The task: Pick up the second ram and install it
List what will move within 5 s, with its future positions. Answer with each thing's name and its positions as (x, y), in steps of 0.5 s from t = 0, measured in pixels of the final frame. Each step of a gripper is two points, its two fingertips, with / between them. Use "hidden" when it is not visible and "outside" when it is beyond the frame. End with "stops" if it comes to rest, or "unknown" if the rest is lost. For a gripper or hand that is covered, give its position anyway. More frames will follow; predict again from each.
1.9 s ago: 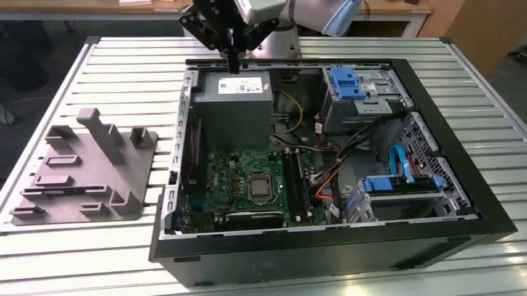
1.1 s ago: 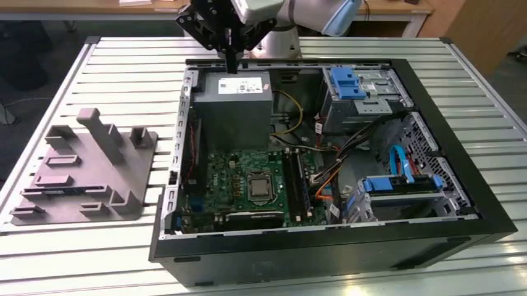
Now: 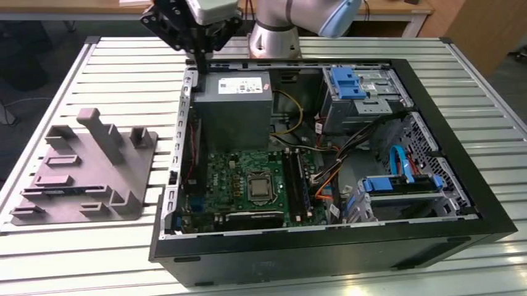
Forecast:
gripper: (205, 75)/(205, 75) (191, 78)/(191, 78) (177, 83)/(177, 83) (162, 88)/(162, 88) (152, 94)/(152, 94) (143, 97)/(143, 97) (128, 102)/(128, 102) (116, 109)/(116, 109) (106, 118)/(106, 118) (96, 126)/(96, 126) (86, 131)/(86, 131)

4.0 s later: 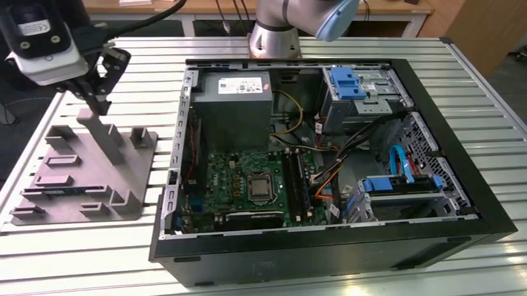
gripper: (106, 118)/(106, 118) (96, 126)/(96, 126) (86, 131)/(86, 131) (78, 137)/(78, 137) (73, 143)/(72, 143) (69, 148)/(69, 148) (67, 153)/(67, 153) (66, 158)/(65, 158) (63, 162)/(63, 162) (60, 167)/(59, 167) (57, 172)/(57, 172)

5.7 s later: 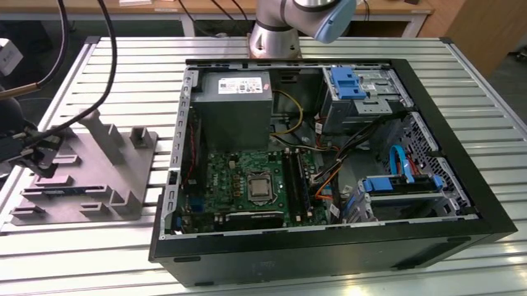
gripper: (55, 179)/(55, 179) (55, 184)/(55, 184) (58, 188)/(58, 188) (60, 192)/(60, 192) (62, 196)/(62, 196) (65, 193)/(65, 193) stops

